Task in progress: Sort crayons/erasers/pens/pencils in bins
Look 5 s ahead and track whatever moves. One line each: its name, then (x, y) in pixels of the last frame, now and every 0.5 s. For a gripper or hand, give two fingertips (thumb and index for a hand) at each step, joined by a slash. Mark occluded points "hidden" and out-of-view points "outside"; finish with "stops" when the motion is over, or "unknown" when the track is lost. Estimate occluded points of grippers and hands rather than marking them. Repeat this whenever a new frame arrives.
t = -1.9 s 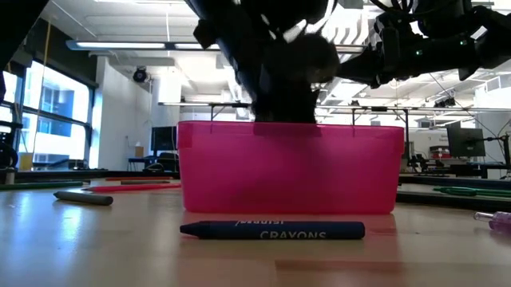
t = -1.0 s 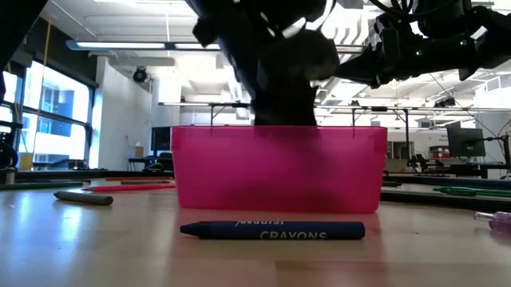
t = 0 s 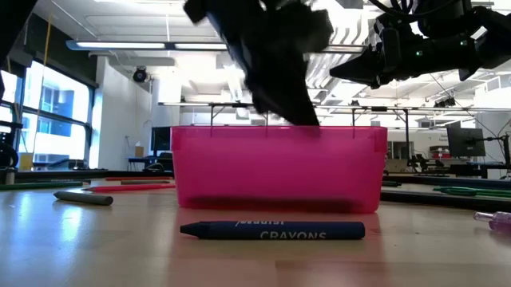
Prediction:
dark pencil: hidden hidden hidden hidden hidden hidden hidden hidden hidden (316, 98) (282, 109)
robot's left gripper: (316, 132)/(317, 131) (234, 81)/(234, 81) (188, 73)/(188, 73) (182, 67)/(182, 67) (188, 78)/(188, 78) (187, 85)/(187, 85) stops
robot's right gripper: (329, 73)/(329, 73) (329, 72)/(329, 72) (335, 80)/(335, 80) (380, 117)/(380, 117) (397, 153)/(404, 156) (399, 183)/(407, 182) (402, 202)/(406, 200) (405, 197)/(406, 197) (377, 139)/(378, 140) (314, 99)/(315, 99) (281, 110)/(281, 110)

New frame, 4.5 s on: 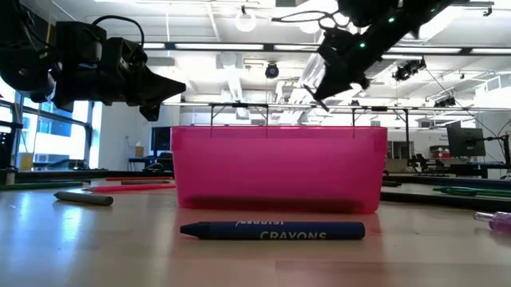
pink plastic bin: (279, 169) (279, 169) (279, 169) (279, 169) (279, 169) (279, 169) (279, 169) (281, 169) (292, 168) (301, 167) (301, 167)
dark pencil: (316, 98) (282, 109) hidden hidden hidden hidden hidden hidden hidden hidden hidden
robot's left gripper: (186, 87)/(186, 87) (186, 88)/(186, 88) (186, 88)/(186, 88) (185, 94)/(185, 94) (185, 95)/(185, 95) (183, 107)/(183, 107) (185, 120)/(185, 120) (211, 156)/(211, 156) (206, 166)/(206, 166) (173, 140)/(173, 140) (164, 154)/(164, 154)
robot's right gripper: (314, 99)/(315, 99) (281, 110)/(281, 110) (269, 152)/(269, 152) (272, 171)/(272, 171) (271, 173)/(272, 173) (260, 146)/(260, 146) (251, 116)/(251, 116) (272, 92)/(272, 92) (271, 90)/(271, 90) (284, 79)/(284, 79) (371, 125)/(371, 125)

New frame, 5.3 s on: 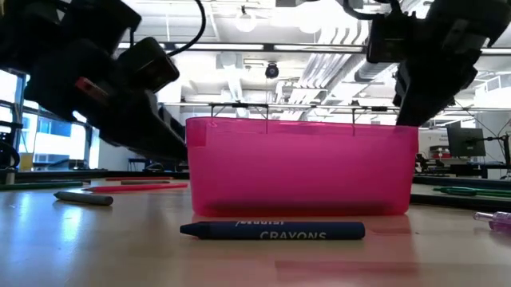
green pen: (477, 192) (477, 192) (477, 192) (477, 192) (477, 192) (454, 179) (398, 145) (343, 111) (309, 91) hidden hidden
robot's left gripper: (191, 158)/(191, 158) (197, 156)/(197, 156) (180, 118)/(180, 118) (186, 114)/(186, 114) (189, 118)/(189, 118) (190, 119)/(190, 119) (187, 118)/(187, 118) (181, 115)/(181, 115) stops
robot's right gripper: (395, 138)/(395, 138) (395, 138)/(395, 138) (449, 145)/(449, 145) (466, 168)/(470, 171) (464, 182)/(472, 179) (482, 200)/(490, 199) (453, 178)/(453, 178) (343, 88)/(343, 89) (288, 131)/(288, 131) (287, 165)/(287, 165) (283, 164)/(284, 167)

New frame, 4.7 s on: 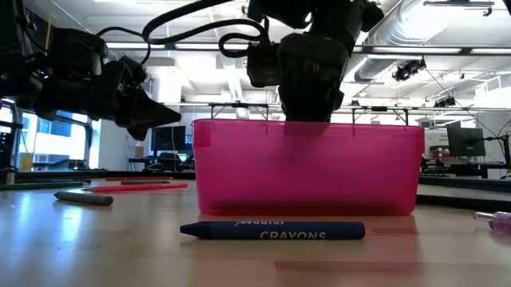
brown crayon: (145, 183) (145, 183) (145, 183) (145, 183) (145, 183) (145, 183) (145, 183) (145, 183) (147, 183) (158, 174) hidden
robot's left gripper: (181, 118)/(181, 118) (181, 112)/(181, 112) (184, 112)/(184, 112) (195, 140)/(195, 140) (178, 144)/(178, 144) (163, 161)/(163, 161) (170, 157)/(169, 157) (157, 175)/(157, 176) (151, 186)/(150, 186) (166, 177)/(166, 177) (225, 128)/(225, 128)
robot's right gripper: (283, 165)/(284, 166) (282, 159)/(282, 161) (289, 73)/(289, 74) (328, 60)/(328, 60) (341, 81)/(341, 81) (338, 78)/(338, 78) (333, 69)/(333, 69) (338, 70)/(338, 70) stops

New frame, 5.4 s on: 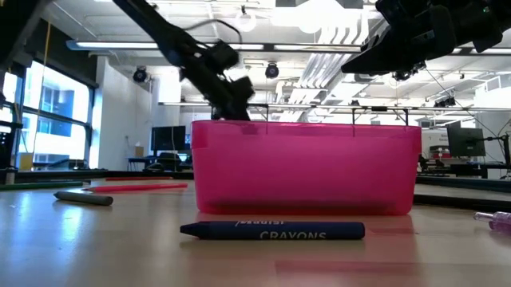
human hand: outside (11, 86)/(21, 101) (10, 146)/(23, 158) (10, 177)/(26, 188) (14, 44)/(30, 62) outside outside outside outside outside outside
robot's left gripper: (254, 133)/(254, 133) (266, 159)/(266, 159) (259, 169)/(260, 169) (259, 174)/(260, 174) (256, 145)/(257, 145) (215, 128)/(215, 128) (152, 132)/(152, 132) (147, 158)/(147, 158) (147, 169)/(149, 170) (142, 183)/(145, 183) (148, 180)/(148, 180)
robot's right gripper: (342, 69)/(342, 69) (344, 73)/(344, 73) stops

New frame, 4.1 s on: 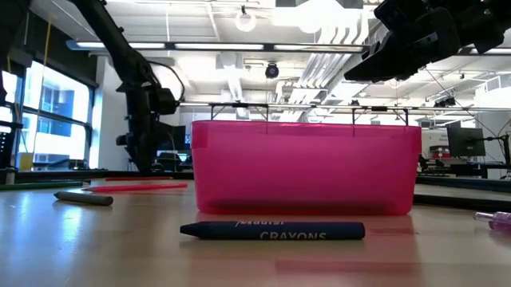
red pencil: (139, 179) (140, 175) (142, 172) (140, 172) (136, 175) (134, 180) (130, 182) (129, 182) (129, 182) (141, 166) (174, 131)
robot's left gripper: (144, 172)/(148, 172) (144, 182)/(146, 183) (150, 176)/(150, 176) (156, 162)/(156, 162) (151, 167)/(152, 167) (150, 178)/(150, 178) (137, 168)/(137, 168) (125, 181)/(125, 181) (122, 187)/(122, 187) (139, 167)/(139, 167) (168, 129)/(168, 129)

